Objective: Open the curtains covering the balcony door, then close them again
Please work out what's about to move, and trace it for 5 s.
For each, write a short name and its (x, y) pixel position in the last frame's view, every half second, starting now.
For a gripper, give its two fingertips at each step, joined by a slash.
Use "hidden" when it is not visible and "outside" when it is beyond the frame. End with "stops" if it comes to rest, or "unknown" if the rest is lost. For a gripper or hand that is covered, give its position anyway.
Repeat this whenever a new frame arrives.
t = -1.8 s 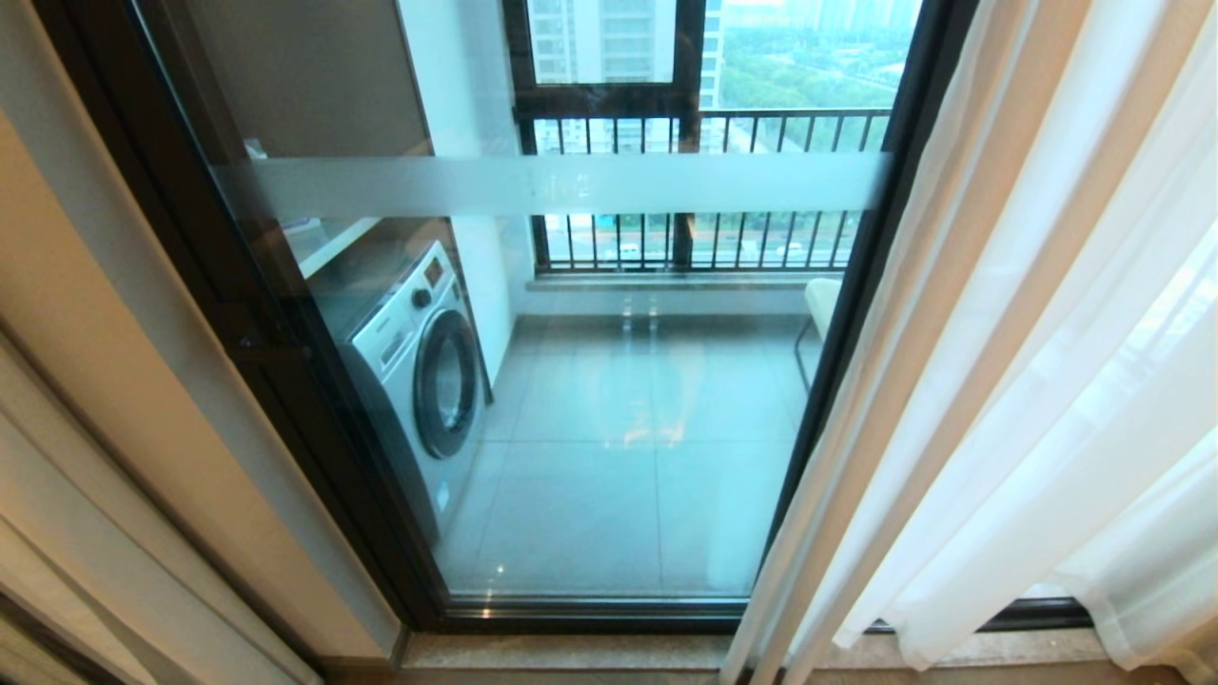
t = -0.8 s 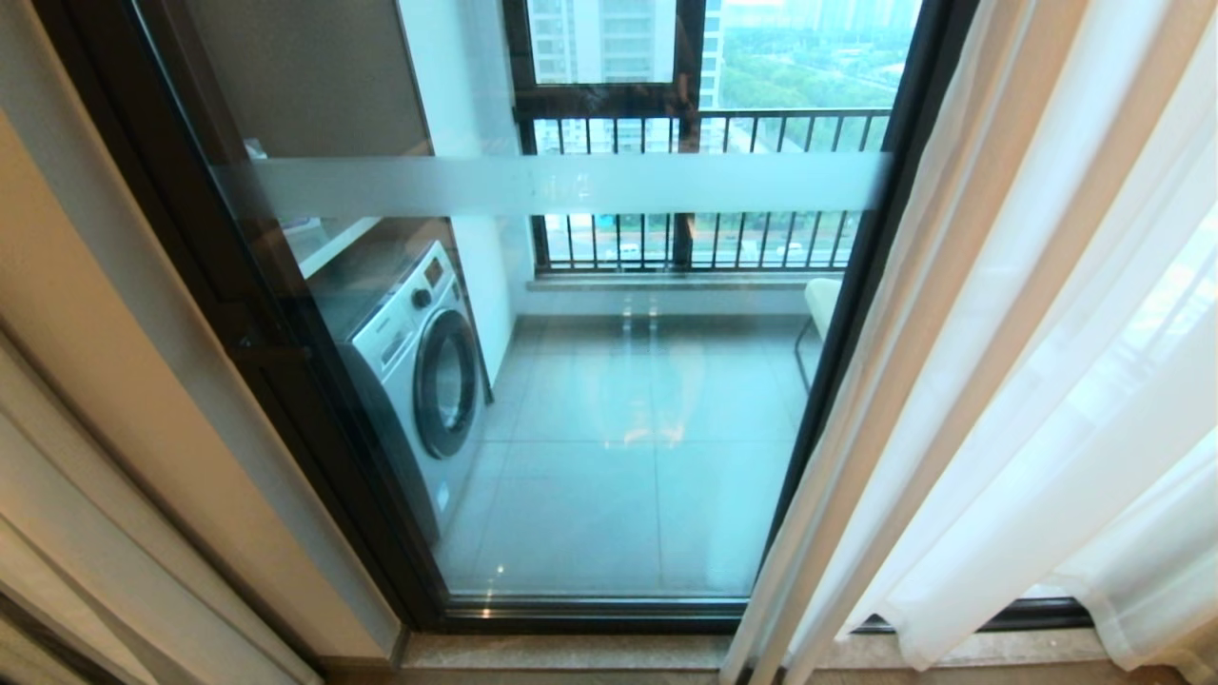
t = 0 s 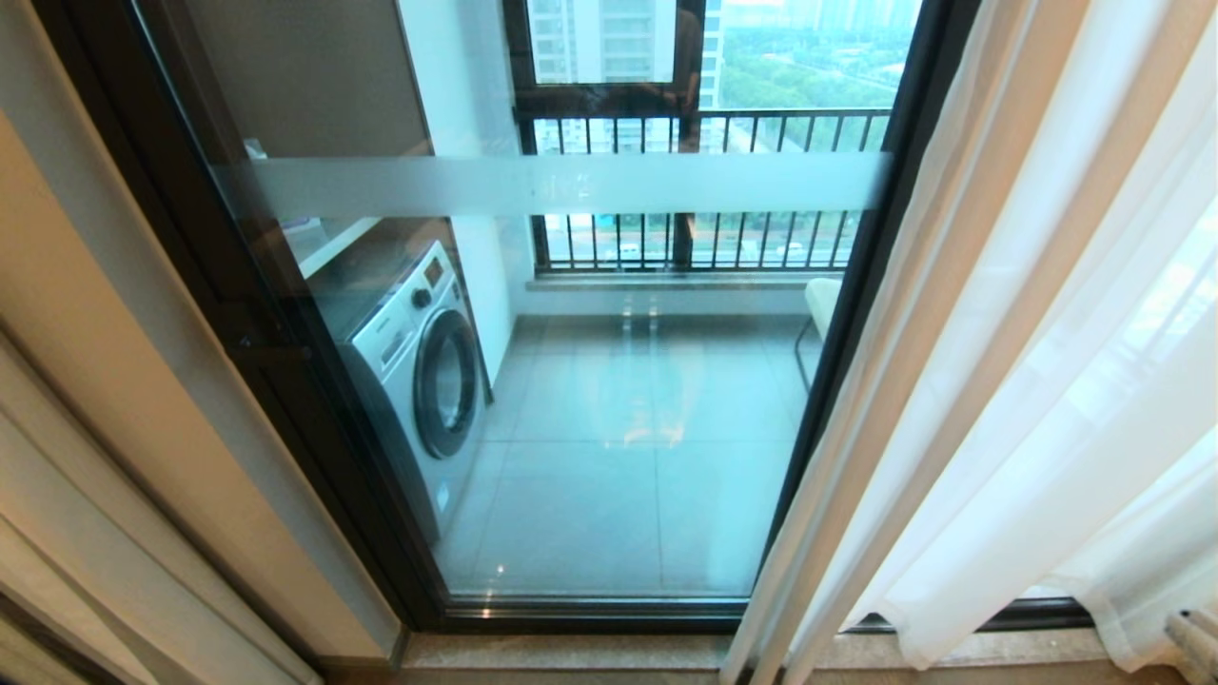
robot's right gripper: (1175, 602)/(1181, 597) (1008, 529)/(1055, 466) (938, 389)/(1024, 342) (914, 298)/(1021, 270) (883, 226)/(990, 204) (882, 184)/(990, 168) (891, 168)/(1001, 151) (926, 146)/(981, 137) (980, 114)/(984, 113) (1019, 89)/(1024, 89) (1028, 88)/(1033, 88)

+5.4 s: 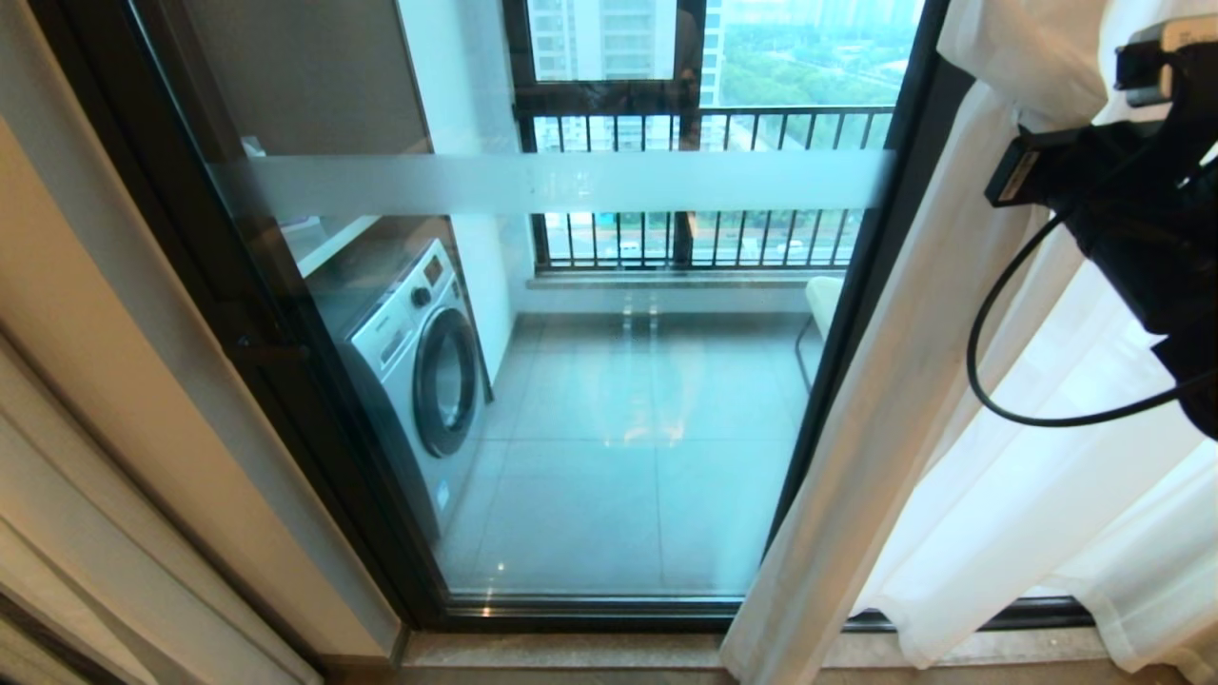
white sheer curtain: (1026, 354) (1027, 354) (1023, 357) (1020, 361) (1002, 350) (972, 337) (936, 327) (903, 315) (887, 308) (843, 299) (799, 294)
robot's right gripper: (1029, 88)/(1033, 88) (1030, 88)/(1035, 88) (1043, 83)/(1048, 83) (1061, 81)/(1066, 81) (1072, 80)/(1076, 80) (1084, 82)/(1089, 81) (1097, 79)/(1102, 79) (1121, 58)/(1127, 57) (1141, 42)/(1146, 41) (1175, 27)/(1180, 27) (1182, 23)/(1188, 22)

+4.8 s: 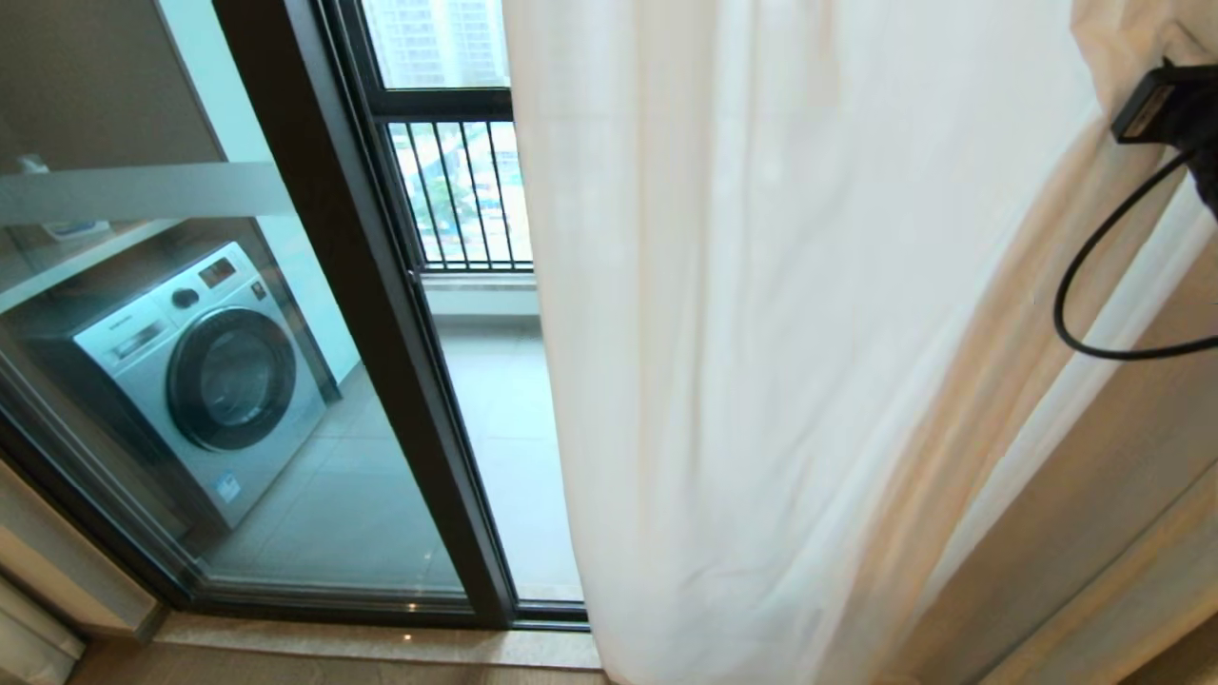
white sheer curtain: (816, 293) (777, 297) (796, 297) (804, 298) (816, 300) (846, 304) (873, 313) (900, 320) (928, 327) (961, 345) (987, 359)
robot's right gripper: (1182, 22)/(1187, 22) (1187, 22)/(1192, 22) (1185, 24)/(1191, 24) (1186, 24)/(1191, 24) (1204, 6)/(1209, 6) outside outside outside stops

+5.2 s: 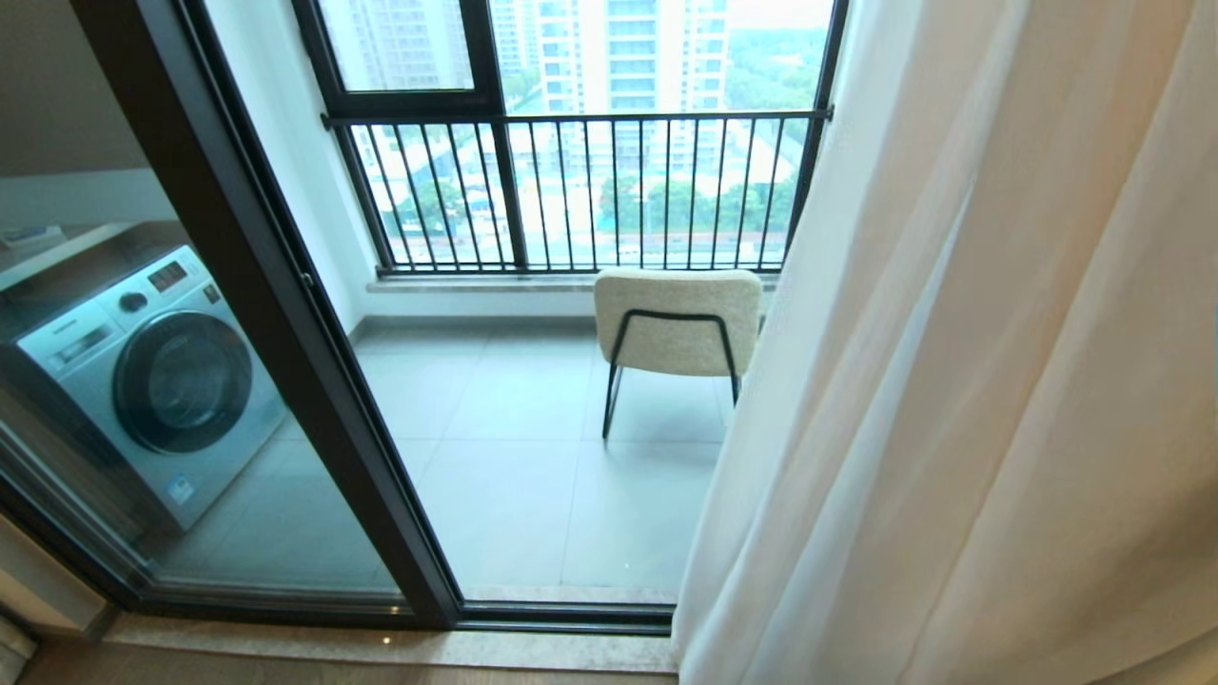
white sheer curtain: (995, 363) (1015, 371) (1028, 371) (1036, 373) (1041, 374) (1027, 365) (987, 337) (962, 311) (966, 307) (978, 309) (983, 308)
robot's right gripper: outside outside outside outside outside outside outside outside (1206, 88)/outside (1200, 233)/outside outside

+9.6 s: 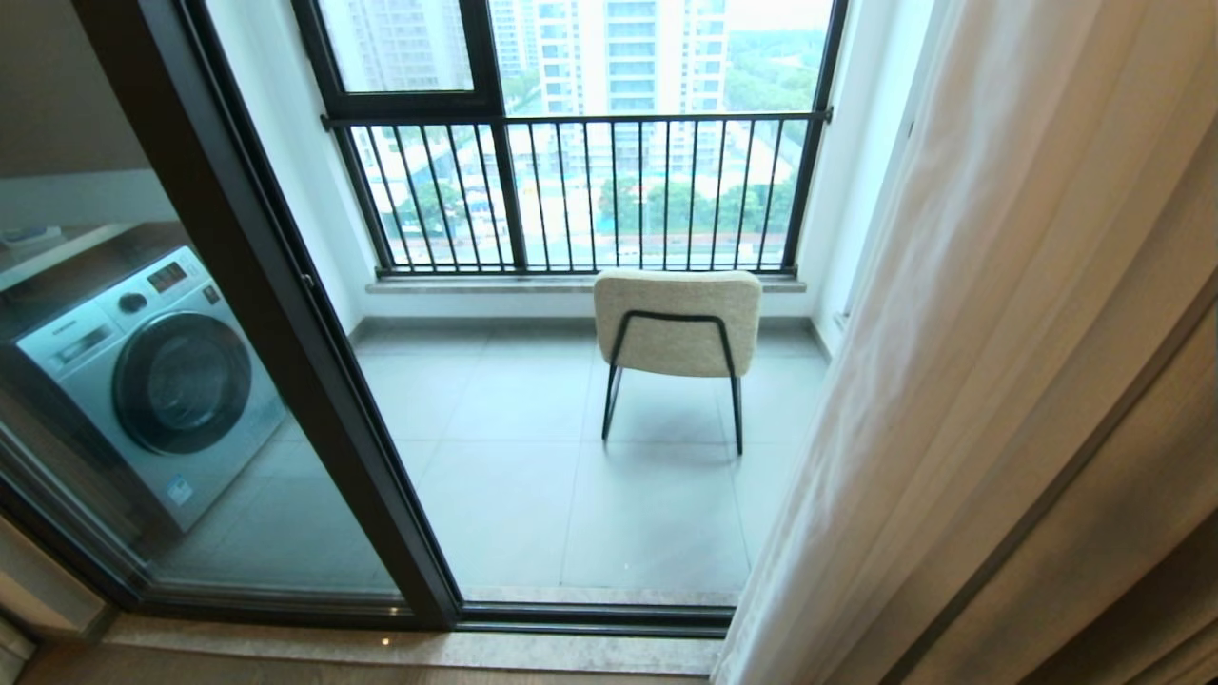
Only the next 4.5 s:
robot's right gripper: outside outside (1157, 318)/(1163, 312) (932, 267)/(975, 226) (874, 212)/(945, 178) (854, 188)/(935, 157) (877, 156)/(973, 133) (882, 139)/(959, 121) (930, 110)/(934, 109) (980, 71)/(984, 71)

